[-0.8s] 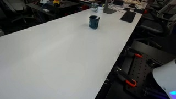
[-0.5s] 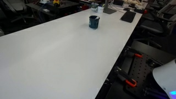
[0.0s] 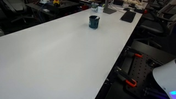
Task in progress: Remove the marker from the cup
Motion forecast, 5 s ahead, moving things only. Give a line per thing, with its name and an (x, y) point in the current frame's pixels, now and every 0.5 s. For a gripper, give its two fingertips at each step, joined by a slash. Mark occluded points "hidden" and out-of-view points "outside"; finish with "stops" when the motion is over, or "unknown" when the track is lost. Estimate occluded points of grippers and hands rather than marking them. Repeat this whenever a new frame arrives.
gripper: outside outside outside outside outside outside outside (98, 2)/(90, 1) (97, 5)/(90, 5) (97, 6)/(89, 5) (97, 7)/(90, 6)

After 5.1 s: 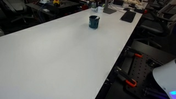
white marker with orange cap: (95, 21) (95, 21) (95, 21) (95, 21) (95, 21) (94, 20) (91, 16) (83, 10) (72, 15) (66, 23) (65, 25)
dark teal cup: (94, 22) (94, 22) (94, 22) (94, 22) (94, 22) (94, 22) (91, 21) stops
gripper: (97, 7)/(90, 7) (96, 12)/(90, 12) (97, 16)/(93, 16) (97, 19)/(94, 19) (96, 22)/(95, 22) (96, 20)/(95, 20) (94, 15)/(92, 15) (86, 9)/(84, 10) (74, 16)/(73, 16) (69, 24)/(68, 25) (68, 25)/(66, 27)

